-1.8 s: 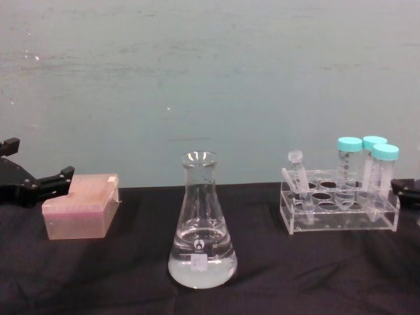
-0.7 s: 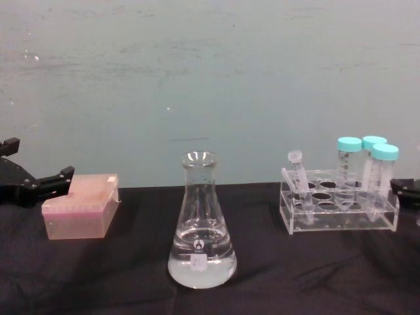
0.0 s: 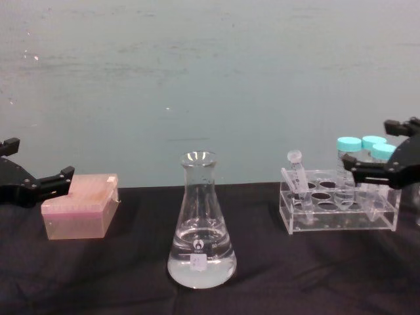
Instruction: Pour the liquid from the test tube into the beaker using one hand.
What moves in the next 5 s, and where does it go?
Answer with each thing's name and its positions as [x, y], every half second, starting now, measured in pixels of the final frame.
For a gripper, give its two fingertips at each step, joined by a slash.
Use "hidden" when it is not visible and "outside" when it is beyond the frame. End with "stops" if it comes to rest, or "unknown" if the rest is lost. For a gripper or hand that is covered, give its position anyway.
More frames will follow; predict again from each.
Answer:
right gripper: [345, 160]/[387, 127] [324, 160]/[360, 129] [303, 160]/[334, 131] [293, 169]/[323, 139] [284, 176]/[313, 146] [280, 178]/[308, 148] [278, 181]/[306, 151] [275, 184]/[302, 154] [275, 183]/[302, 154] [277, 180]/[300, 157] [283, 174]/[297, 162]

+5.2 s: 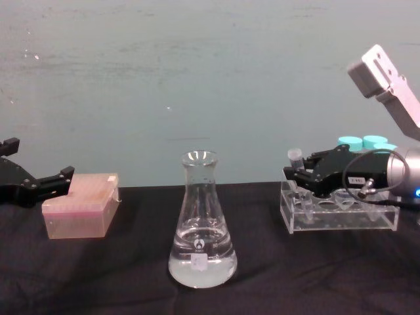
small clear test tube: [302, 185] [300, 173] [299, 139] [294, 118] [287, 102] [266, 98] [245, 106] [237, 116] [233, 118] [228, 122] [226, 124]
right gripper: [285, 172]/[295, 164] [284, 160]/[294, 152] [285, 126]/[295, 119] [278, 107]/[289, 99] [270, 93]/[281, 83] [247, 91]/[259, 79] [226, 102]/[238, 88] [217, 115]/[226, 99] [212, 121]/[219, 103] [207, 127]/[212, 109] [203, 130]/[207, 112]

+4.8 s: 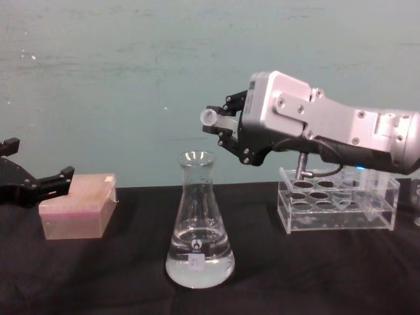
small clear test tube: [226, 123] [224, 125] [224, 126] [224, 126] [224, 126] [224, 127] [223, 127] [221, 128] [221, 127] [221, 125] [235, 112]
right gripper: [204, 129]/[209, 110] [201, 132]/[205, 114] [202, 133]/[204, 115] [203, 135]/[204, 116] [205, 137]/[205, 118] [206, 139]/[204, 121] [206, 139]/[203, 121] [205, 139]/[202, 121] [207, 138]/[202, 121] [207, 137]/[202, 119] [215, 120]/[216, 102]

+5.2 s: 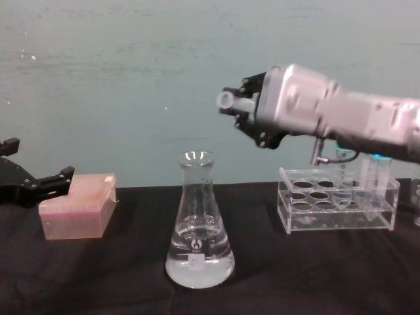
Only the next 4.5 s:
small clear test tube: [244, 104] [263, 117] [281, 129] [299, 141] [299, 149] [299, 156] [300, 164] [301, 169] [301, 175] [301, 185]
right gripper: [220, 110]/[224, 91] [241, 116]/[248, 101] [262, 121]/[271, 110] [283, 127]/[294, 119] [283, 135]/[294, 127] [283, 143]/[294, 135] [284, 151]/[295, 143] [285, 156]/[295, 148] [283, 157]/[295, 146] [280, 159]/[295, 144]

